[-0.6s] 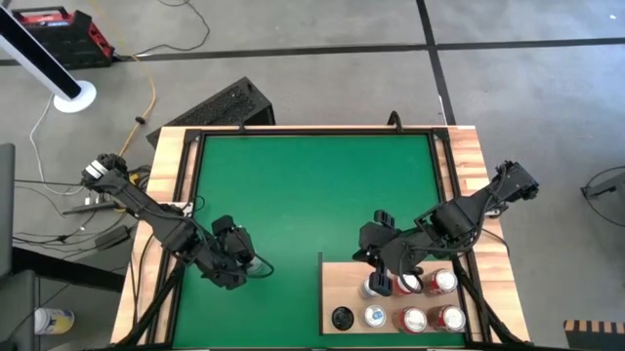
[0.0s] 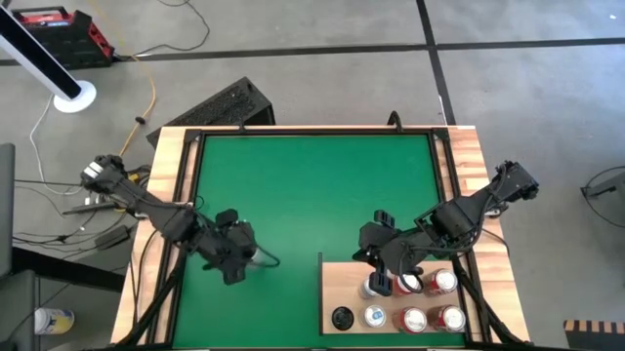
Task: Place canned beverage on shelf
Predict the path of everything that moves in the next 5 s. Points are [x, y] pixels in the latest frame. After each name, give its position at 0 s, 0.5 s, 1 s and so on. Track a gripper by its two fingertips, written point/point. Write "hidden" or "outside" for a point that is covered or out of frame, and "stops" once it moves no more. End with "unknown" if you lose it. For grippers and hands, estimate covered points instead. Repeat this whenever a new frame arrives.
clear bottle with black lid: [248, 253] [278, 258] [309, 264] [339, 269] [338, 278] stops
robot's left gripper: [250, 243]/[252, 259] [284, 210]/[288, 226] [331, 218]/[333, 236] [341, 251]/[342, 269] [343, 262]/[344, 280] [341, 264]/[342, 282] [341, 267]/[341, 285] [340, 265]/[341, 291] [342, 265]/[344, 290] [344, 266]/[345, 291] [352, 270]/[352, 296]
robot's right gripper: [353, 258]/[353, 258] [353, 258]/[353, 258] [361, 254]/[361, 253] [380, 243]/[380, 243] [379, 237]/[380, 237] stops

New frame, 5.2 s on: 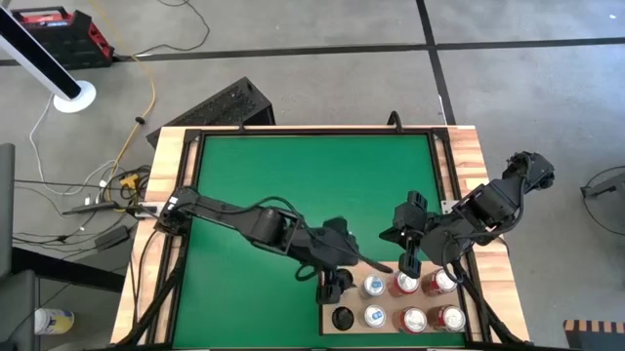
robot's left gripper: [358, 259]/[357, 287] [312, 195]/[314, 221] [251, 181]/[252, 187] [219, 181]/[219, 181] [236, 204]/[236, 204] [246, 203]/[246, 203] [249, 201]/[249, 201] [252, 206]/[252, 206] [249, 222]/[249, 222] [240, 223]/[240, 223] [246, 217]/[246, 217]
robot's right gripper: [380, 238]/[380, 237] [373, 221]/[373, 221] [363, 201]/[363, 201] [376, 193]/[376, 193] [380, 198]/[380, 197] [390, 196]/[390, 196] [389, 207]/[389, 207] [388, 217]/[388, 216] stops

